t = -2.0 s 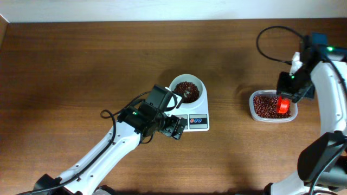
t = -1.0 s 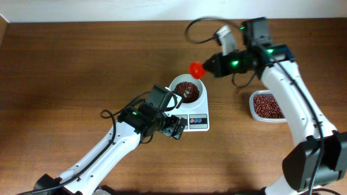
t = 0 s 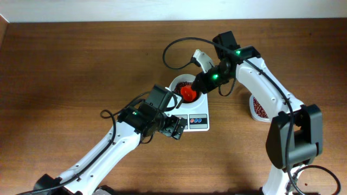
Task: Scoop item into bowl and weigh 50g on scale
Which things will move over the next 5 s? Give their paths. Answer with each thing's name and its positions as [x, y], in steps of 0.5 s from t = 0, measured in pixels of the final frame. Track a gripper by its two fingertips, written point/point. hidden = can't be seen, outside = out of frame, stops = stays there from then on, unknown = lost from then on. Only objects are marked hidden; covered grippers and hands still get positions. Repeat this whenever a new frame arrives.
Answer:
red plastic scoop: [194, 89] [196, 84] [202, 74] [204, 73] [200, 76] [197, 81] [189, 87] [196, 78] [200, 73] [229, 80] [278, 90]
robot's right gripper: [193, 88]/[193, 88] [198, 81]/[198, 81] [207, 71]/[207, 71] [208, 70]/[208, 70] [198, 76]/[198, 76] [194, 80]/[195, 80] [187, 86]/[187, 86] [196, 75]/[196, 75] [202, 70]/[202, 70] [222, 70]/[222, 70] [282, 89]/[282, 89]

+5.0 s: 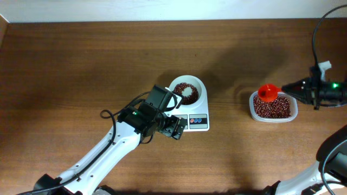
red plastic scoop: [278, 90] [287, 105] [283, 103] [279, 101] [278, 101] [280, 101] [284, 105] stops
robot's left gripper: [161, 115]/[184, 127] [161, 116]/[184, 127] [161, 116]/[184, 127] [161, 116]/[184, 127] [161, 115]/[184, 127] [161, 116]/[184, 127] [161, 116]/[184, 127] [161, 116]/[184, 127] [161, 116]/[184, 127] [159, 116]/[181, 128] [132, 87]/[163, 98]
robot's right gripper: [282, 89]/[282, 89] [288, 101]/[288, 101] [273, 94]/[291, 100] [276, 94]/[303, 103] [283, 61]/[309, 69] [250, 71]/[273, 73] [264, 62]/[289, 66] stops

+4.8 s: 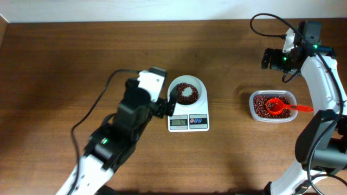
robot's left gripper: [147, 76]/[176, 87] [127, 101]/[157, 111] [117, 118]/[145, 124] [113, 116]/[142, 125] stops
robot's right gripper: [263, 61]/[288, 66] [263, 61]/[287, 66] [263, 61]/[287, 66] [263, 61]/[287, 66] [263, 61]/[287, 66] [291, 41]/[324, 46] [254, 68]/[284, 65] [254, 108]/[285, 104] [251, 119]/[280, 115] stops

